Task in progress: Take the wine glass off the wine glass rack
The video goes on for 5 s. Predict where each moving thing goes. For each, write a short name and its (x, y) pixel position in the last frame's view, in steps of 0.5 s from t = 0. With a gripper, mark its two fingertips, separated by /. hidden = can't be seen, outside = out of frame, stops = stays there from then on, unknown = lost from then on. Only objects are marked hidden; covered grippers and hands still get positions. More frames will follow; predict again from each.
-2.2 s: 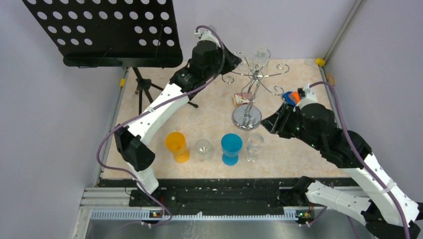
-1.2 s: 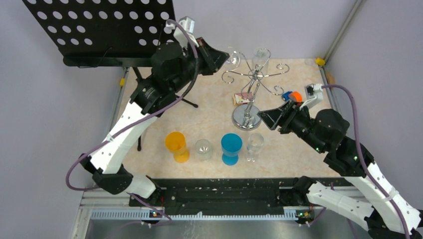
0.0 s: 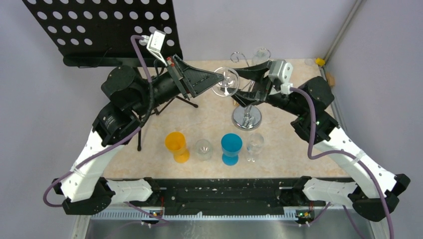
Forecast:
clear champagne flute: (225, 84) (228, 84) (264, 65) (290, 59) (284, 61) (286, 63) (290, 66) (293, 69) (295, 83) (296, 113) (281, 142)
robot's left gripper: (223, 75)/(223, 75) (223, 71)/(226, 70) (223, 73)/(229, 73) (235, 72)/(236, 72) (245, 73)/(244, 73) (247, 72)/(247, 72) (248, 69)/(248, 69) (256, 67)/(256, 67) (267, 76)/(267, 76) (289, 117)/(289, 117) (281, 142)/(281, 142)
robot's right gripper: (222, 87)/(227, 72) (220, 81)/(220, 80) (266, 56)/(267, 55) (302, 45)/(302, 45) (298, 47)/(298, 47) (302, 50)/(302, 50) (304, 60)/(302, 56) (318, 78)/(316, 74) (323, 90)/(322, 86) (367, 104)/(365, 91) (382, 108)/(380, 96)

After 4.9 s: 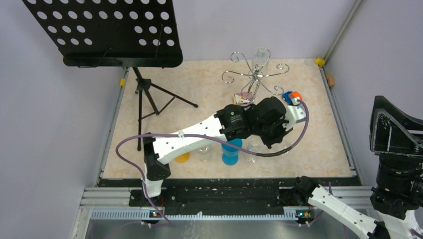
clear champagne flute: (281, 141) (282, 148) (282, 149) stops
robot's left gripper: (281, 141)/(281, 141) (279, 150)/(279, 150) (278, 151)/(278, 151) (280, 147)/(282, 152) (283, 143)/(287, 153) (287, 128)/(293, 140) (249, 91)/(265, 106) (215, 80)/(233, 88) (207, 81)/(225, 89) (206, 83)/(224, 90) (203, 83)/(221, 90)
robot's right gripper: (380, 107)/(379, 96) (379, 106)/(377, 96) (378, 105)/(377, 96) (380, 107)/(378, 97) (376, 106)/(374, 97) (370, 98)/(369, 92) (288, 48)/(302, 49) (268, 45)/(278, 49) (266, 49)/(269, 52) (264, 51)/(266, 53) (264, 51)/(264, 51)

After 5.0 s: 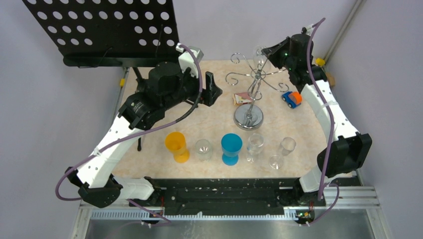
clear short-stemmed wine glass: (261, 61) (260, 60) (260, 59) (259, 59) (259, 59) (260, 57) (262, 57) (263, 58) (257, 60) (250, 47) (249, 25)
robot's left gripper: (203, 83)/(221, 90) (203, 83)/(221, 90) (204, 83)/(222, 91) (204, 83)/(222, 91) (204, 83)/(222, 91) (204, 83)/(222, 90) (204, 83)/(221, 90) (203, 83)/(221, 90) (203, 83)/(221, 90) (204, 81)/(222, 88) (210, 77)/(228, 82)
robot's right gripper: (264, 51)/(264, 51) (265, 50)/(266, 52) (266, 48)/(266, 49) (267, 49)/(268, 51) (264, 51)/(266, 53) (265, 49)/(265, 49) (269, 48)/(269, 48) (273, 50)/(273, 50) (261, 54)/(261, 54) (252, 44)/(252, 44) (254, 19)/(254, 19)

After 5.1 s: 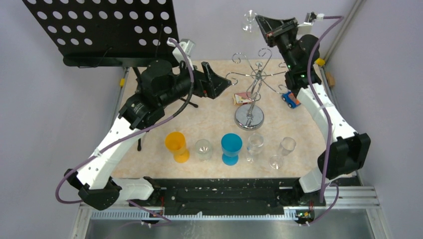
clear short-stemmed wine glass: (249, 21) (258, 30) (264, 43) (268, 52) (268, 53) (264, 55) (255, 61) (225, 83) (186, 102) hidden (153, 149)
robot's left gripper: (214, 77)/(231, 81) (237, 70)/(243, 69) (253, 66)/(250, 62) (251, 66)/(252, 63) (254, 60)/(249, 58) (249, 57)/(248, 57) (249, 62)/(249, 62) (222, 87)/(222, 87) (168, 111)/(168, 111) (155, 137)/(155, 137) (155, 141)/(155, 141)
robot's right gripper: (257, 17)/(257, 17) (298, 20)/(298, 20) (281, 42)/(281, 42) (287, 44)/(287, 44) (294, 46)/(294, 46) (289, 50)/(289, 50) (291, 49)/(281, 57) (303, 62)/(301, 69) (306, 67)/(308, 75) (307, 68)/(309, 75) (307, 70)/(310, 78)

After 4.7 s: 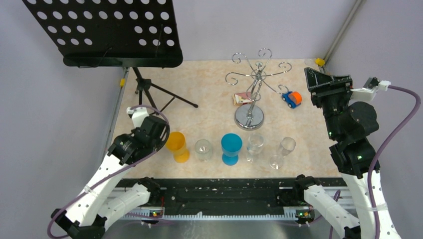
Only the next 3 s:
robot's left gripper: (154, 138)/(154, 138) (158, 143)/(158, 142) (159, 145)/(160, 144) (146, 135)/(162, 126) (122, 119)/(143, 108) (94, 119)/(119, 110) (88, 118)/(114, 109)
robot's right gripper: (307, 68)/(309, 76) (309, 71)/(312, 79) (312, 72)/(315, 80) (311, 73)/(314, 81) (317, 74)/(324, 82) (359, 76)/(368, 86) (363, 79)/(373, 88)

